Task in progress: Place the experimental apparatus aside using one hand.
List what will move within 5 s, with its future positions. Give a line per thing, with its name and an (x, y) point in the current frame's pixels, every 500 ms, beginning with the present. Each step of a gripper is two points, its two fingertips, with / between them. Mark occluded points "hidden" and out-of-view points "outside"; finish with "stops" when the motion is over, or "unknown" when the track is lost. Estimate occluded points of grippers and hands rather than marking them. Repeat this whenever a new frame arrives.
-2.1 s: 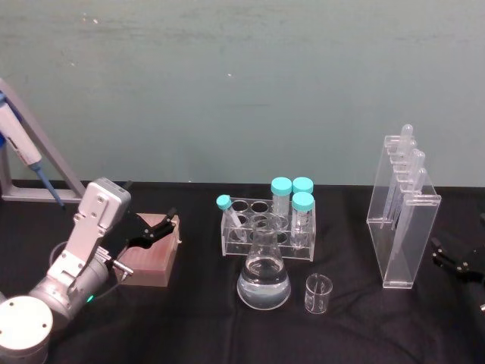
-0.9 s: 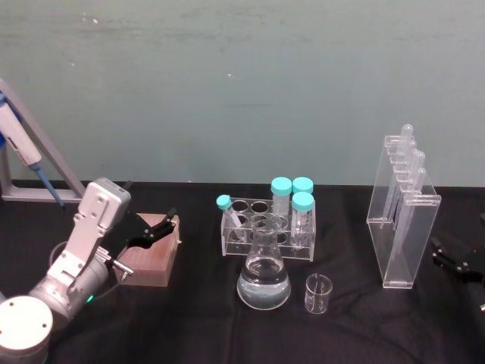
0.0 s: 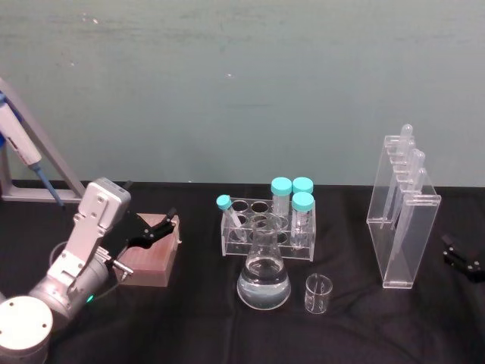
robot's right gripper: (448, 242)/outside (455, 226)/outside (440, 201)/outside (418, 194)/(477, 180) (409, 192)/(466, 181) (399, 192)/(455, 181) (394, 192)/(448, 182) (390, 192)/(443, 183) (390, 191)/(443, 182) (389, 188)/(442, 179) (386, 187)/(439, 178)

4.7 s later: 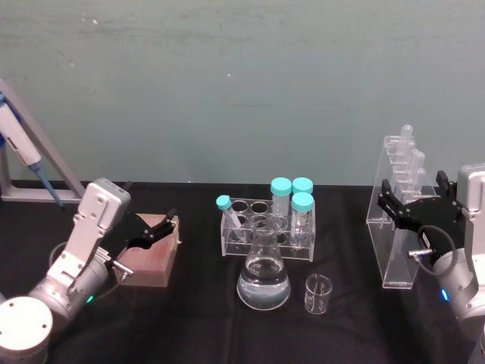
clear acrylic rack with droppers: (402, 209) (401, 209) (401, 208) (401, 208) (401, 208) (397, 210) (395, 212) (396, 211) (400, 209) (411, 205) (430, 200)
robot's right gripper: (389, 187)/(441, 179) (386, 187)/(438, 178) (384, 187)/(435, 178) (384, 187)/(435, 178) (384, 187)/(435, 179) (393, 185)/(426, 179) (394, 185)/(425, 179) (395, 183)/(426, 178) (398, 182)/(429, 177) (406, 178)/(438, 173) (429, 173)/(462, 169)

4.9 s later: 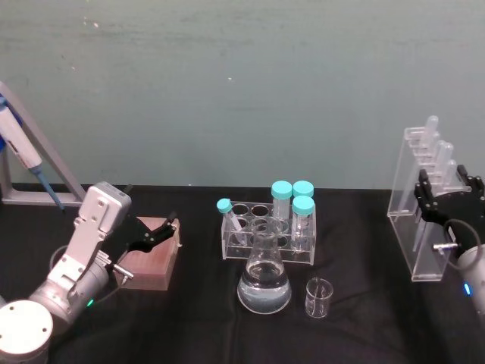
clear acrylic rack with droppers: (427, 201) (444, 197) (461, 194) (477, 191) (482, 193) (483, 193) stops
robot's right gripper: (422, 174)/(455, 170) (446, 170)/(480, 167) (468, 167)/outside (483, 167)/outside outside outside outside stops

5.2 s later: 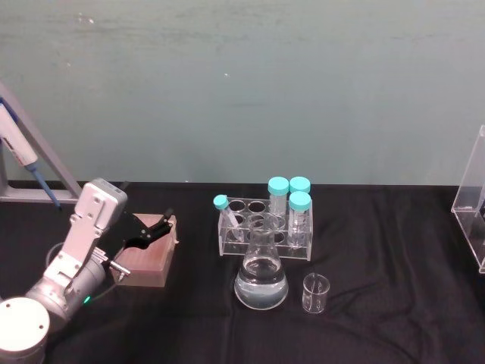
robot's right gripper: outside outside outside outside outside outside (475, 145)/outside (417, 157)/(467, 135) (380, 189)/(420, 164) (349, 230)/(380, 200) (330, 264)/(355, 229)

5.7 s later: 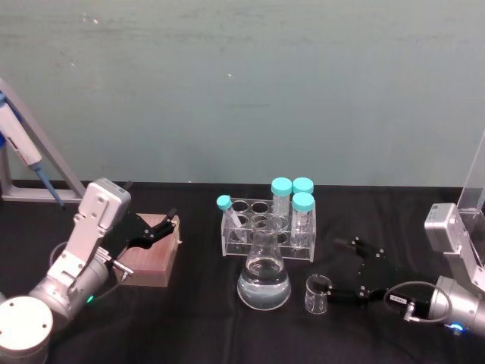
robot's right gripper: (317, 282)/(338, 245) (308, 288)/(327, 251) (303, 294)/(322, 257) (305, 299)/(323, 262) (303, 304)/(321, 267) (302, 304)/(319, 267) (302, 304)/(319, 267) (302, 303)/(319, 267) (302, 303)/(319, 267) (303, 299)/(317, 270) (306, 293)/(314, 275)

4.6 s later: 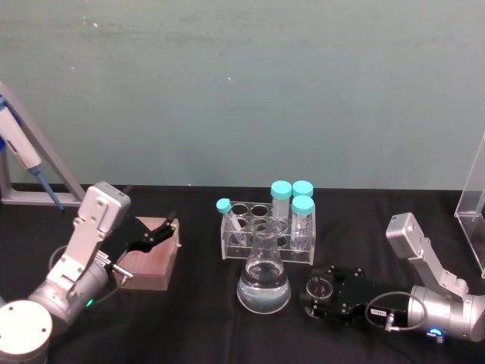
small glass beaker: (318, 297) (317, 295) (322, 281) (344, 251) (371, 218) (386, 212) (402, 206) (417, 208) (431, 213) (438, 216) (440, 217)
robot's right gripper: (303, 297)/(316, 271) (306, 293)/(314, 275) (310, 284)/(319, 267) (332, 251)/(344, 237) (359, 217)/(375, 206) (373, 204)/(392, 196) (392, 198)/(412, 193) (407, 200)/(428, 197) (421, 205)/(443, 203) (429, 208)/(451, 206) (429, 211)/(451, 209)

